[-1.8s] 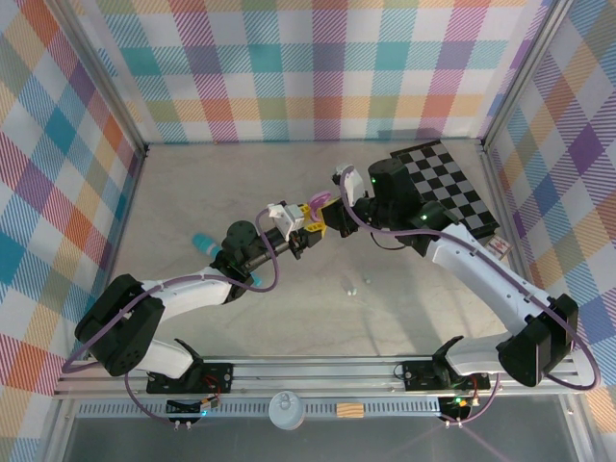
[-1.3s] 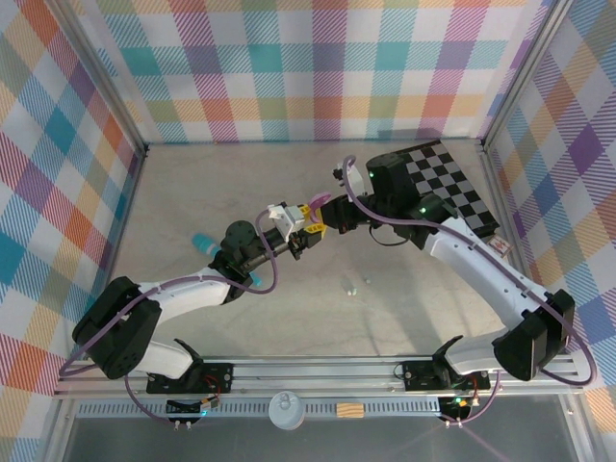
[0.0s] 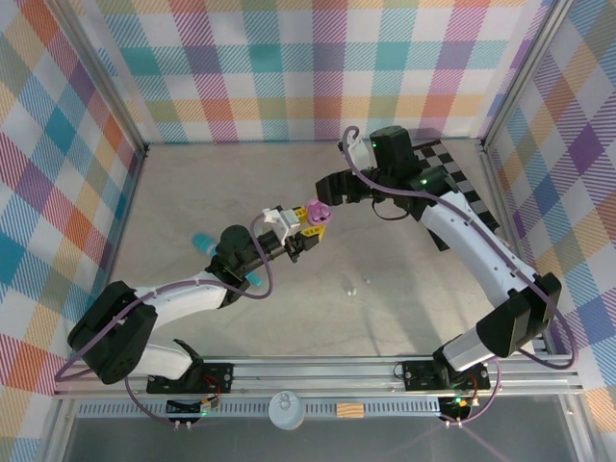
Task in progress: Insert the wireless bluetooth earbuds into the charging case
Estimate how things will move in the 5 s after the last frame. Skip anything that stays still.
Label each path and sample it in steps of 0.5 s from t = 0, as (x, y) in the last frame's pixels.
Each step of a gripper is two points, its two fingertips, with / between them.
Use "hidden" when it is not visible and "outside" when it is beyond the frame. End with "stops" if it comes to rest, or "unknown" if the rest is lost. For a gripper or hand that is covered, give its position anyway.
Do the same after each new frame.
purple earbud case: (319, 212) (317, 209) (316, 205) (315, 202) (331, 205) (347, 207) (354, 208) stops
robot's left gripper: (317, 214)/(324, 224) (315, 211)/(322, 221) (315, 207)/(322, 216) (314, 203)/(321, 211) (298, 206)/(321, 235) (286, 230)/(309, 257) (272, 223)/(302, 242) (243, 223)/(276, 229) (239, 236)/(264, 239) (244, 238)/(261, 241) (248, 238)/(257, 239)
robot's right gripper: (316, 190)/(336, 183) (329, 200)/(347, 197) (321, 198)/(323, 210) (319, 199)/(319, 204) (330, 196)/(331, 201) (354, 204)/(357, 209) (355, 202)/(359, 208) (363, 191)/(380, 204) (355, 204)/(374, 212) stops

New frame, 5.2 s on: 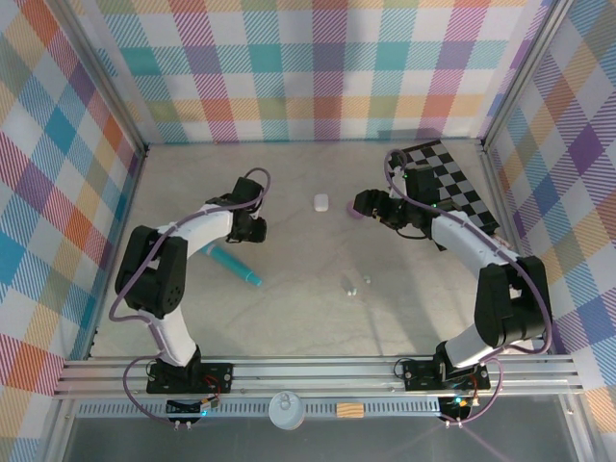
mint green charging case: hidden (297, 224) (321, 231) (325, 231) (324, 230) (325, 220) (327, 208) stops
robot's left gripper: (249, 233)/(259, 235) (291, 232)/(299, 237) (317, 239)/(322, 246) (321, 237)/(326, 245) (317, 231)/(326, 247) (309, 201)/(329, 233) (319, 197)/(334, 222) (325, 202)/(333, 218) stops
robot's right gripper: (354, 206)/(371, 214) (345, 209)/(357, 220) (340, 217)/(348, 228) (327, 229)/(333, 237) (327, 229)/(330, 233) (331, 210)/(331, 215) (335, 205)/(334, 210) (332, 205)/(331, 210) (332, 205)/(331, 210) (331, 206)/(330, 211) (334, 198)/(336, 209)

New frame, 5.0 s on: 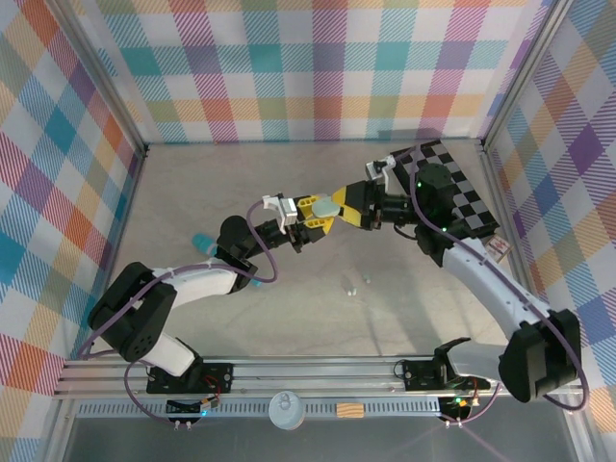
mint green charging case: (325, 208) (321, 217) (321, 224) (320, 225) (318, 225) stops
robot's left gripper: (327, 205)/(332, 217) (323, 215)/(326, 227) (324, 224)/(325, 236) (322, 225)/(324, 236) (321, 225)/(323, 236) (322, 230)/(323, 241) (323, 231)/(323, 243) (321, 231)/(321, 244) stops
robot's right gripper: (334, 198)/(336, 209) (332, 226)/(346, 210) (328, 232)/(341, 206) (326, 227)/(341, 202) (326, 219)/(340, 195) (326, 221)/(334, 196) (327, 223)/(330, 208) (325, 218)/(329, 204) (322, 222)/(325, 214) (321, 226)/(328, 209) (328, 220)/(328, 220)

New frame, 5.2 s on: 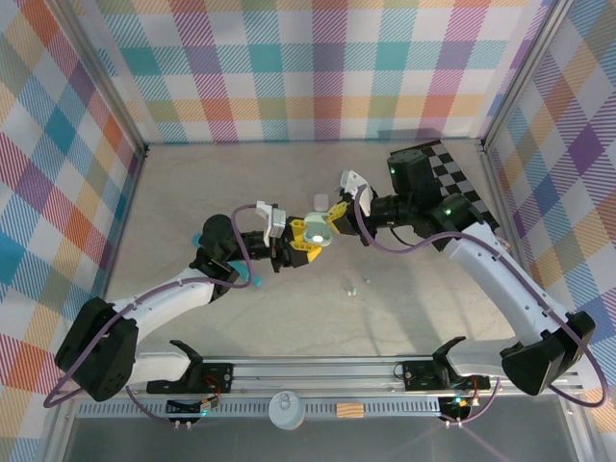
mint green charging case: (317, 229) (317, 225) (317, 219) (316, 214) (315, 214) (315, 214) (313, 217) (311, 219) (309, 220) stops
robot's left gripper: (319, 232)/(320, 246) (320, 224)/(322, 250) (316, 214)/(322, 241) (315, 214)/(321, 232) (316, 216)/(320, 231) (316, 218)/(320, 230) (315, 222)/(319, 233) (311, 222)/(314, 233) stops
robot's right gripper: (328, 220)/(328, 219) (330, 212)/(330, 211) (325, 207)/(325, 206) (325, 201)/(325, 201) (323, 202)/(323, 202) (323, 202)/(323, 202) (320, 211)/(331, 192) (364, 193)/(383, 177) (371, 222)/(387, 225) (358, 251)/(371, 258) (357, 260)/(370, 266)

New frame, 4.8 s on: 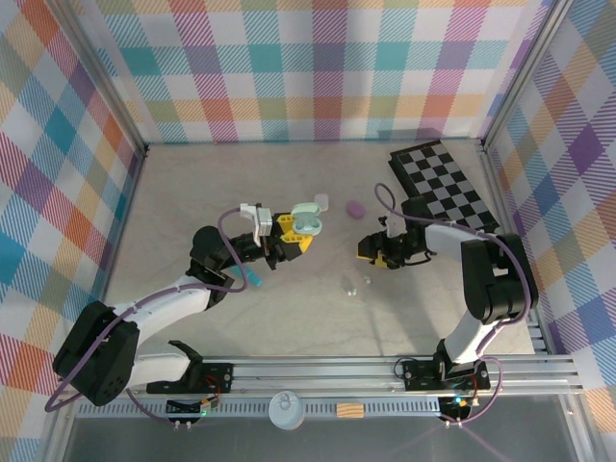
mint green charging case: (306, 219) (305, 219) (307, 219) (307, 219) (306, 219) (306, 218) (306, 219) (307, 219) (305, 213) (300, 206) (298, 206)
mint green earbud: (367, 280) (367, 280) (365, 281) (365, 281) (365, 281) (365, 281) hidden hidden (355, 284) (337, 295) (337, 295)
robot's left gripper: (307, 223)/(310, 234) (306, 222)/(309, 234) (307, 223)/(310, 234) (307, 222)/(309, 233) (307, 222)/(309, 233) (307, 222)/(309, 233) (306, 222)/(309, 233) (307, 222)/(310, 233) (308, 219)/(312, 229) (299, 209)/(305, 219) (298, 209)/(303, 220)
robot's right gripper: (357, 256)/(369, 262) (358, 263)/(369, 269) (357, 272)/(368, 277) (358, 274)/(368, 278) (362, 277)/(367, 279) (364, 276)/(368, 277) (379, 259)/(382, 260) (390, 260)/(393, 260) (382, 243)/(386, 244) (357, 262)/(369, 266) (350, 280)/(360, 286)

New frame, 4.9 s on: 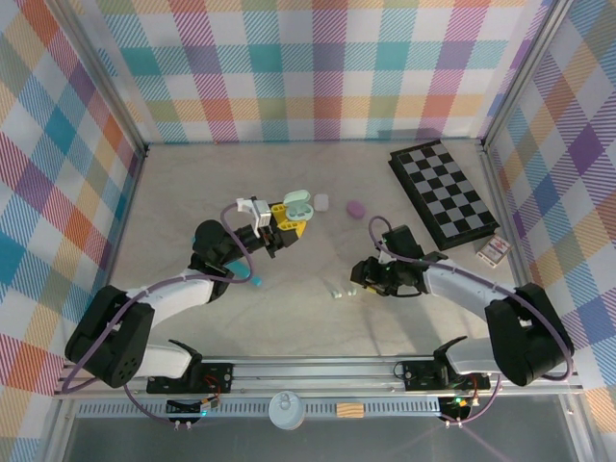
mint green charging case: (298, 206) (297, 207) (296, 208) (296, 208) (296, 208) (296, 210) (298, 212) (301, 215) (295, 213) (277, 206) (271, 203)
mint green earbud: (351, 292) (351, 293) (350, 294) (350, 293) (346, 293) (362, 276) (370, 274) (372, 281) (372, 286) hidden hidden
robot's left gripper: (298, 210)/(303, 220) (297, 211)/(302, 221) (296, 212)/(302, 222) (296, 212)/(302, 222) (296, 212)/(302, 223) (296, 214)/(301, 224) (297, 216)/(302, 226) (302, 221)/(307, 231) (301, 220)/(306, 230) (275, 209)/(282, 219) (269, 208)/(277, 216)
robot's right gripper: (352, 280)/(362, 285) (349, 285)/(359, 291) (347, 286)/(355, 291) (346, 286)/(352, 291) (347, 287)/(350, 289) (362, 272)/(365, 273) (376, 267)/(380, 268) (365, 262)/(373, 263) (363, 273)/(375, 273) (362, 286)/(371, 281) (365, 287)/(372, 281)

